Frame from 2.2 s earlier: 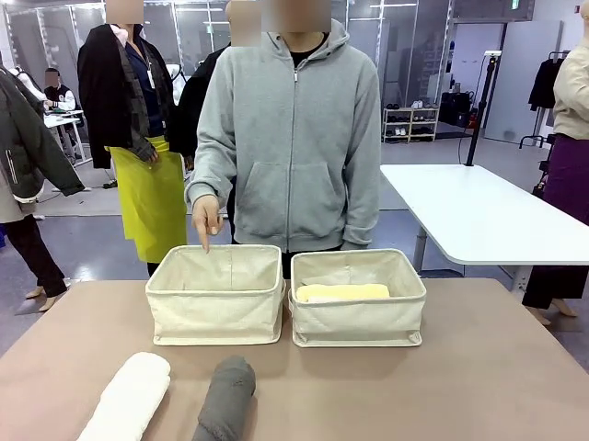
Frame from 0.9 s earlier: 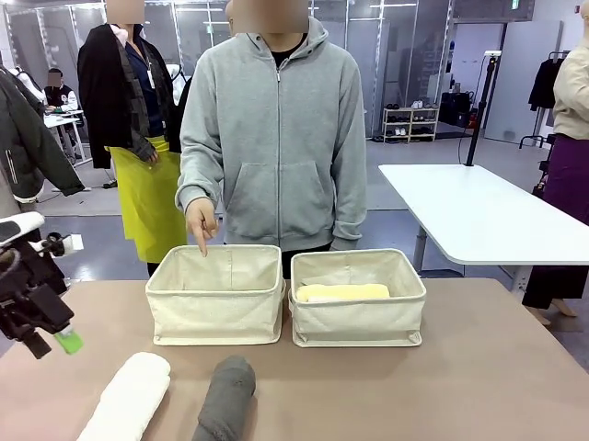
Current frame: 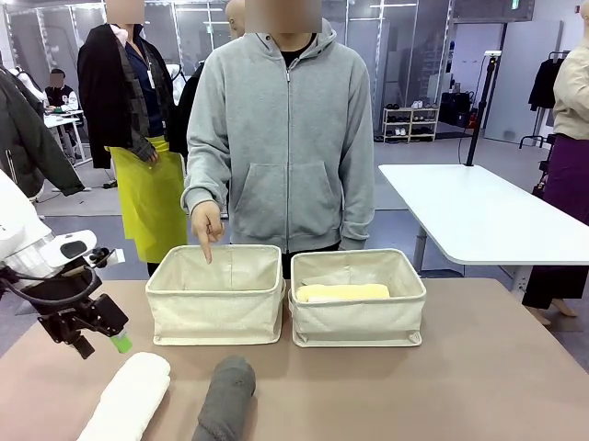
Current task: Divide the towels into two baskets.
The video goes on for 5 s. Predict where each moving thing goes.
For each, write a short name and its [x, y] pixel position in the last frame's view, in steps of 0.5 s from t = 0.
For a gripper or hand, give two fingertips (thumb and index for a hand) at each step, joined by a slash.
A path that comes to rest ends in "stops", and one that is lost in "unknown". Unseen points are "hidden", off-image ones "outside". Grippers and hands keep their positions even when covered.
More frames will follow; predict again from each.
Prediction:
white rolled towel: [125, 404] [125, 404] [125, 404] [126, 406] [128, 406] [121, 395] [87, 358] [65, 340] [88, 323] [133, 294] [178, 266]
robot's left gripper: [124, 351]/[90, 356] [139, 364]/[105, 369] [147, 382]/[112, 388] [159, 397]/[124, 403] [159, 405]/[139, 408] [158, 397]/[142, 399] [120, 343]/[112, 338] [107, 342]/[114, 327] [110, 341]/[118, 326] [200, 268]/[211, 257] [207, 256]/[215, 248]

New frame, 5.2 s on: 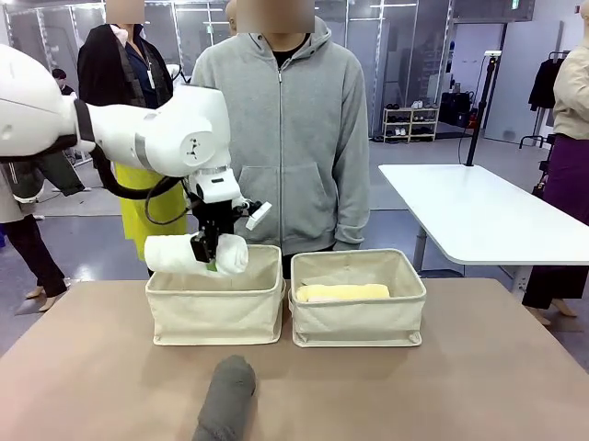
white rolled towel: [196, 255] [206, 274] [210, 295] [211, 304] stops
robot's left gripper: [212, 268]/[220, 260] [221, 288]/[233, 268] [218, 285]/[232, 263] [217, 287]/[231, 264] [218, 287]/[231, 264] [218, 285]/[231, 263] [170, 257]/[176, 241] [54, 279]/[62, 285] outside outside outside

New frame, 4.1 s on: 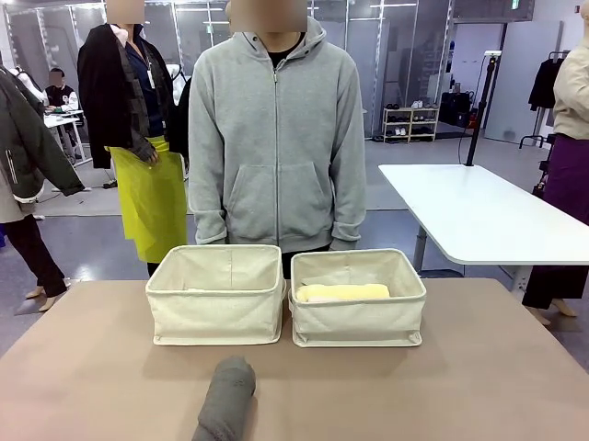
dark gray rolled towel: [225, 406] [225, 406] [225, 406] [225, 406] [225, 406] [225, 406] [225, 406] [227, 407] [231, 410] [230, 409] [179, 390]
human hand on the left: outside outside [240, 216]/[236, 231] [251, 225]/[241, 245] [255, 231]/[243, 254] [248, 231]/[235, 254] [237, 231]/[226, 254] [230, 231]/[221, 253] stops
robot's left gripper: outside outside outside outside [56, 333]/[48, 357] [172, 330]/[146, 351] [235, 366]/[198, 378] [249, 380]/[209, 391] [257, 400]/[220, 408] [253, 403]/[234, 406] [233, 366]/[213, 365]

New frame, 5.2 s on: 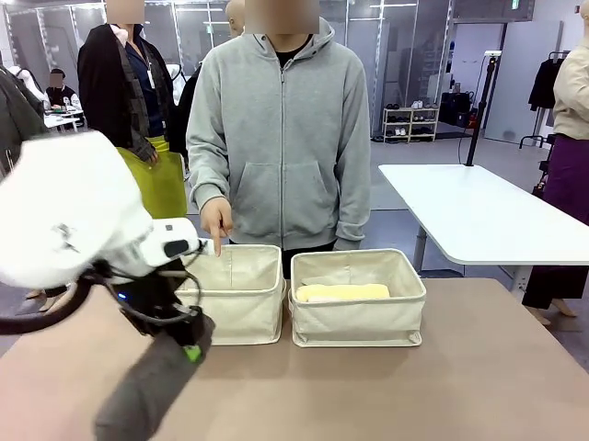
dark gray rolled towel: [154, 380] [123, 380] [113, 372] [146, 309] [189, 252] [208, 254] [214, 273] [222, 278] [228, 283] stops
robot's left gripper: [202, 356]/[182, 352] [156, 375]/[150, 356] [160, 378]/[154, 359] [186, 312]/[188, 292] [212, 256]/[219, 241] [232, 266]/[237, 253] [232, 288]/[240, 264] [236, 283]/[242, 258] stops

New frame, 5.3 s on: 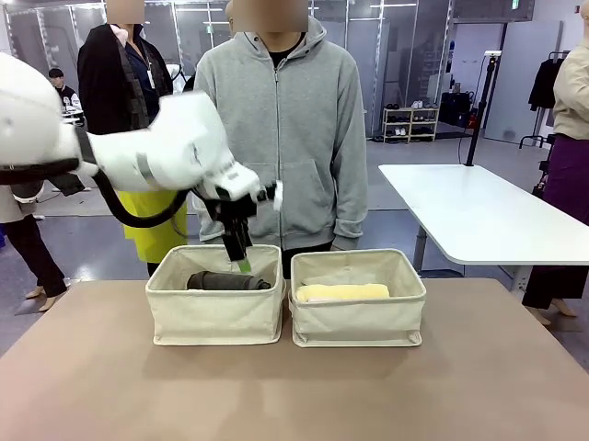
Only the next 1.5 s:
robot's left gripper: [246, 269]/[249, 246] [166, 222]/[171, 217] [54, 248]/[61, 261] outside

